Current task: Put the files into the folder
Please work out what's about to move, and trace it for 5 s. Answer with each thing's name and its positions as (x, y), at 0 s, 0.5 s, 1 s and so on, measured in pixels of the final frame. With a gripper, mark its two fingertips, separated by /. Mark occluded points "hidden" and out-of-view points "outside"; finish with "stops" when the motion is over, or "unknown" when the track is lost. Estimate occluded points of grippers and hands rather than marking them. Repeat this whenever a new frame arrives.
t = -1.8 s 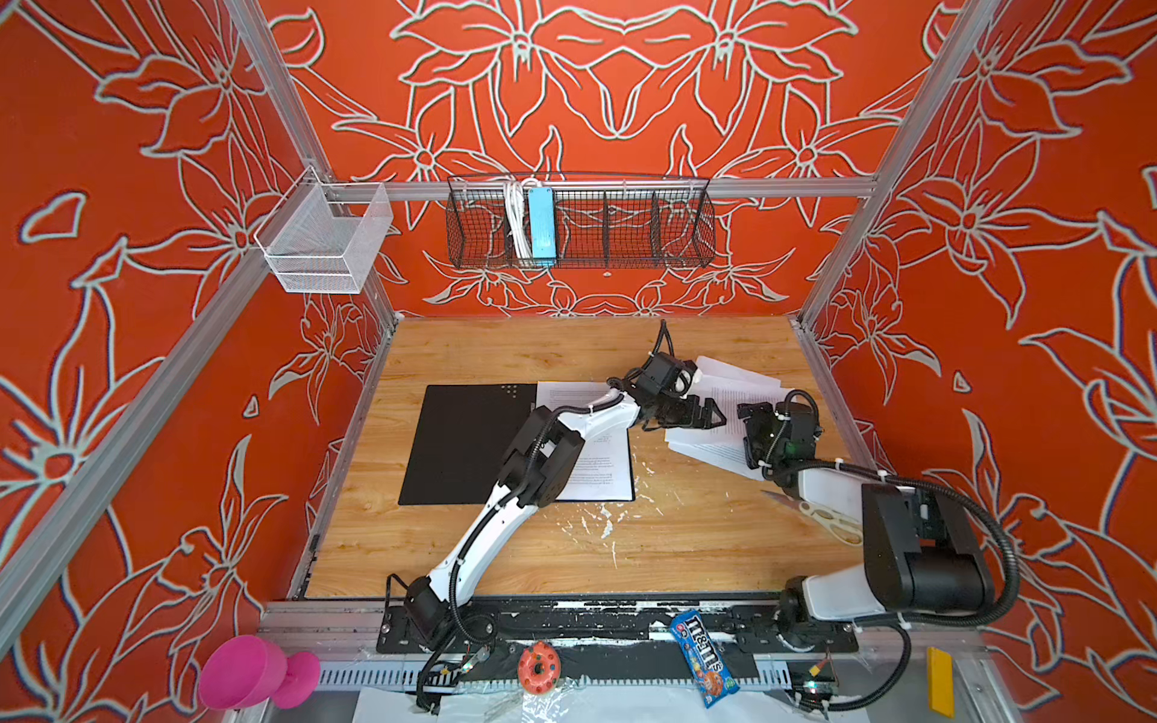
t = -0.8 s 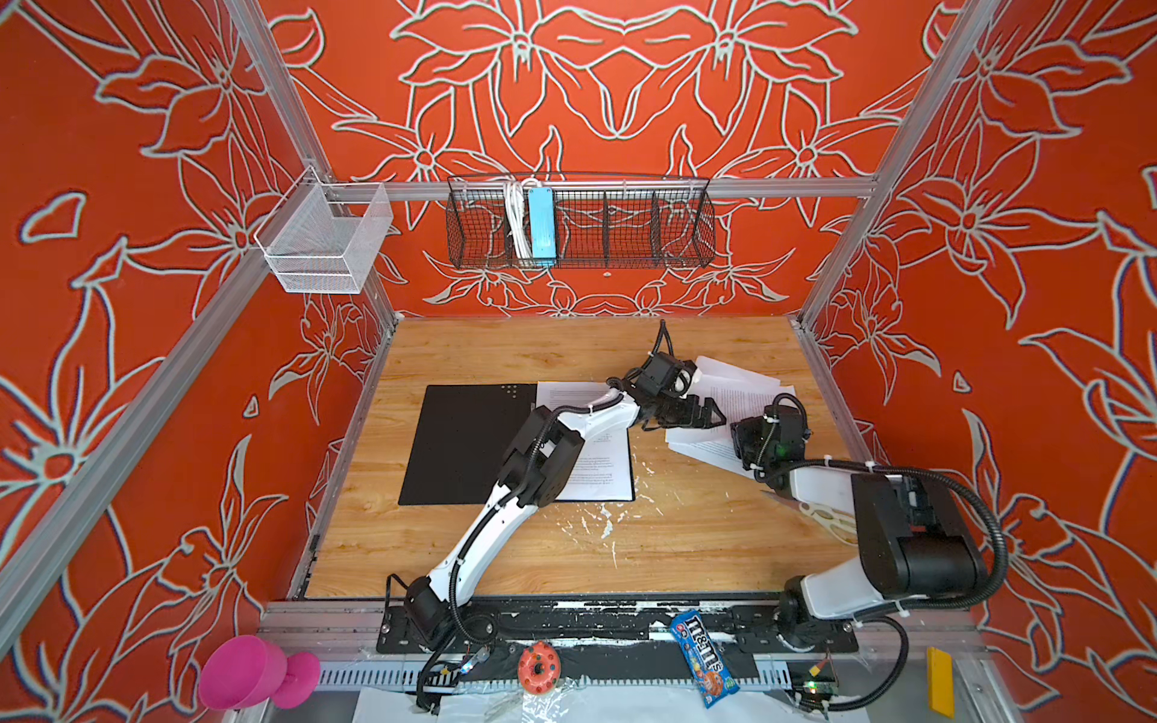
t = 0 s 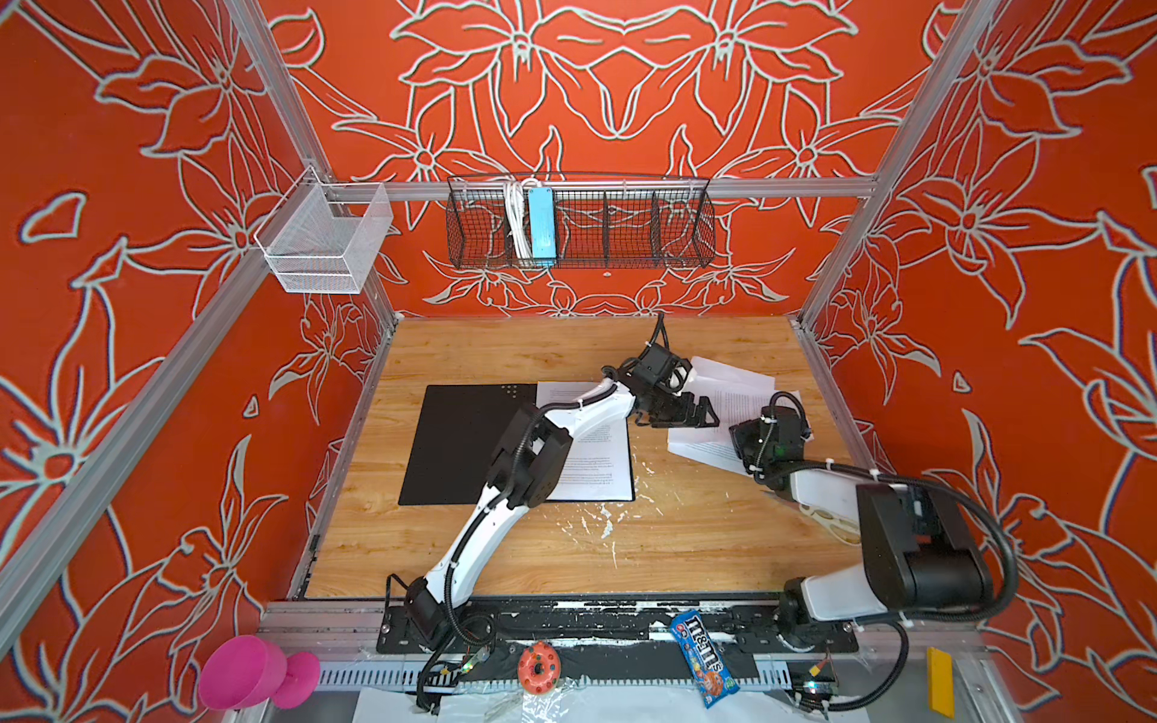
printed paper sheet: (723, 418) (715, 370) (668, 346) (581, 357) (593, 415) (594, 437) (588, 439) stops
left gripper: (720, 423)/(707, 399) (592, 446)/(558, 432) (510, 468)/(475, 472) (502, 485)/(491, 512) (510, 487)/(501, 514) stops
right gripper: (730, 428)/(738, 452) (718, 381)/(722, 398) (672, 352)/(674, 361) (599, 356)/(603, 360) (624, 408)/(628, 412) (623, 427)/(627, 430) (613, 429)/(617, 433) (607, 428)/(611, 432) (605, 428)/(609, 432) stops

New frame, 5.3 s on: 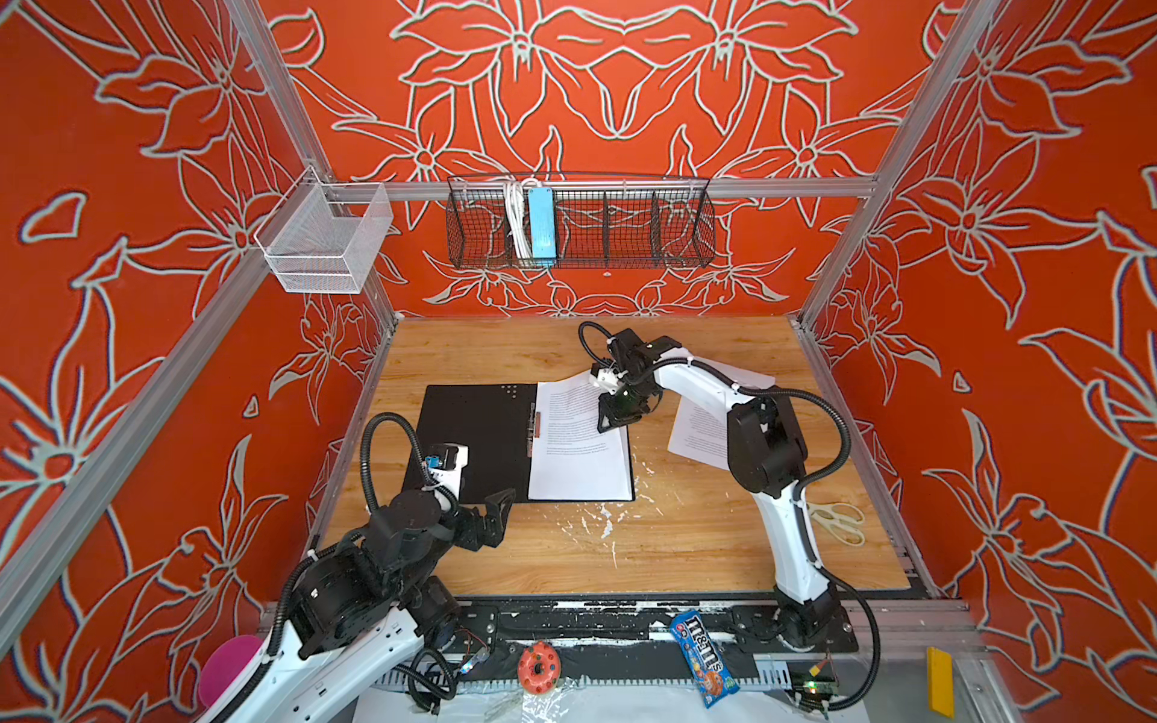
left gripper: (513, 490)/(504, 515) (513, 490)/(504, 515) (517, 492)/(508, 517) (523, 496)/(514, 519) (526, 497)/(517, 520) (528, 499)/(519, 522) (528, 499)/(519, 522) (535, 491)/(525, 516) (625, 491)/(610, 486) (702, 464)/(674, 452) (725, 447)/(692, 438)
right gripper: (598, 418)/(602, 432) (595, 403)/(600, 430) (700, 381)/(692, 407) (712, 397)/(698, 420) (743, 399)/(722, 416) (768, 431)/(743, 446) (765, 435)/(738, 448) (772, 445)/(741, 462) (759, 442)/(746, 447) (753, 451)/(744, 453) (752, 454)/(743, 458)

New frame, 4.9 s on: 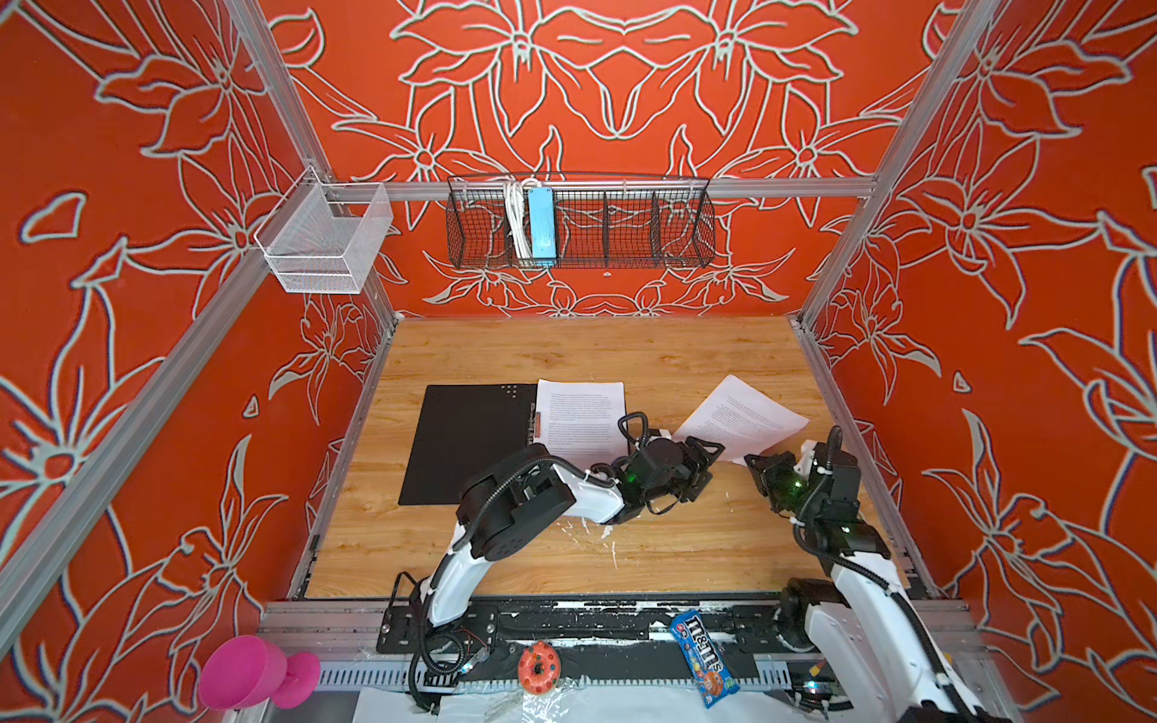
printed paper sheet: (736, 423) (736, 425) (723, 416) (675, 439) (634, 450) (632, 427) (642, 423) (648, 428) (654, 430) stops
left gripper: (725, 446)/(691, 437) (725, 450)/(698, 443) (720, 428)/(714, 425) (655, 439)/(651, 434) (613, 441)/(609, 436) (607, 438)/(604, 431) (606, 436)/(602, 428) (606, 434)/(602, 427) (606, 431)/(602, 423) (604, 424)/(600, 417) (603, 419)/(599, 411)
right gripper: (752, 454)/(743, 457) (754, 457)/(743, 461) (752, 416)/(761, 445) (740, 412)/(752, 440) (730, 403)/(745, 432) (682, 406)/(701, 435) (653, 405)/(680, 434) (657, 402)/(691, 427) (660, 409)/(696, 427) stops

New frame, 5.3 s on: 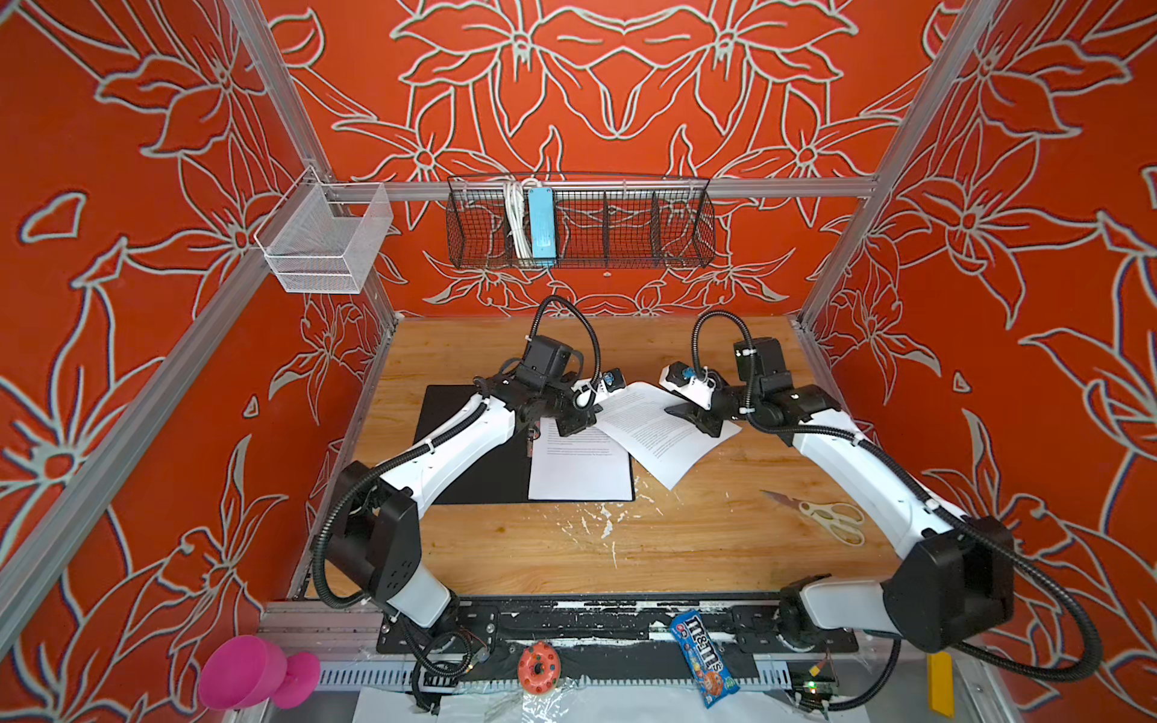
printed paper sheet: (663, 430) (667, 427) (653, 399) (622, 376) (595, 400) (605, 437) (595, 446) (582, 441) stops
left gripper: (602, 416)/(598, 408) (604, 408)/(600, 401) (601, 391)/(570, 381) (553, 417)/(506, 404) (514, 477)/(468, 464) (512, 490)/(468, 477) (515, 490)/(473, 476) (521, 490)/(479, 475) stops
right gripper: (665, 408)/(701, 427) (667, 398)/(701, 421) (666, 380)/(688, 395) (640, 364)/(646, 369) (614, 383)/(618, 389) (633, 408)/(637, 414) (622, 418)/(626, 423) (609, 413)/(612, 418) (604, 408)/(608, 413) stops

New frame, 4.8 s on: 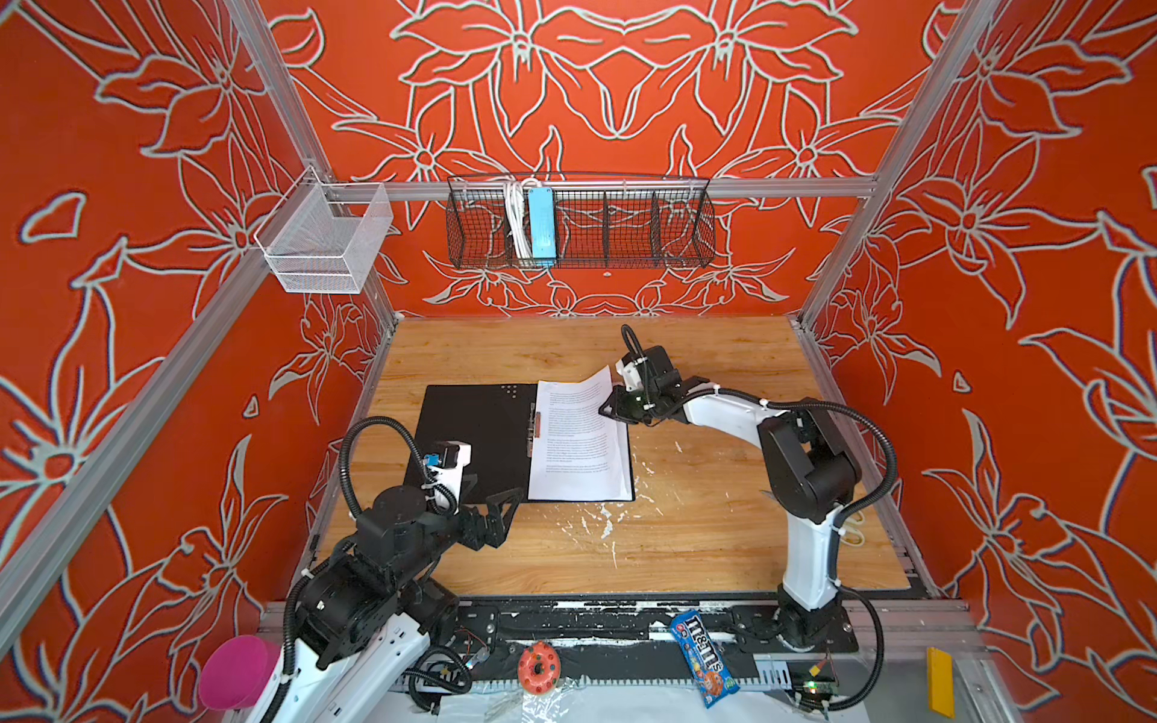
printed paper sheet: (582, 437) (582, 441) (582, 441) (582, 441) (583, 442) (586, 443) (628, 457) (655, 455) stops
black folder: (519, 443) (519, 443) (519, 443) (519, 443) (521, 443) (526, 445) (566, 454) (592, 456) stops
left gripper: (521, 490)/(479, 475) (530, 484)/(494, 474) (554, 459)/(536, 446) (555, 432)/(544, 414) (562, 419)/(552, 398) (568, 421)/(557, 399) (607, 430)/(597, 409) (631, 433)/(621, 411) (635, 439)/(624, 418) stops
right gripper: (598, 410)/(604, 414) (609, 389)/(602, 410) (639, 402)/(627, 423) (651, 425)/(631, 445) (651, 425)/(631, 445) (651, 427)/(631, 446) (662, 422)/(644, 441) (686, 411)/(668, 432) (688, 406)/(676, 428) (683, 401)/(672, 424) (679, 399)/(670, 424)

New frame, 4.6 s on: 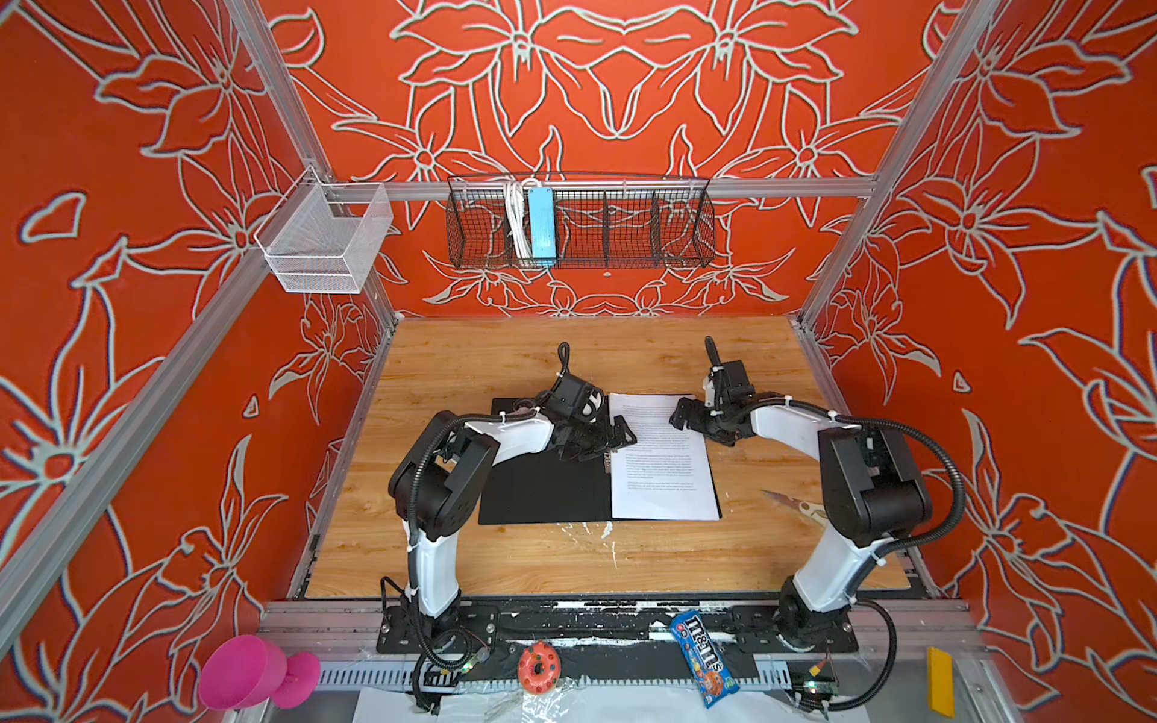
left gripper: (636, 441)/(622, 418) (637, 441)/(622, 418) (638, 441)/(622, 418) (632, 429)/(615, 406) (622, 408)/(603, 387) (622, 396)/(599, 376) (624, 393)/(600, 373) (624, 393)/(599, 373) (622, 397)/(597, 377) (627, 389)/(598, 370) (643, 410)/(612, 388)
right gripper: (682, 399)/(671, 423) (678, 399)/(669, 424) (674, 398)/(668, 424) (670, 406)/(661, 431) (667, 421)/(651, 442) (663, 426)/(645, 446) (661, 425)/(642, 448) (659, 427)/(640, 451) (658, 428)/(640, 452) (658, 428)/(638, 451) (660, 421)/(640, 442)

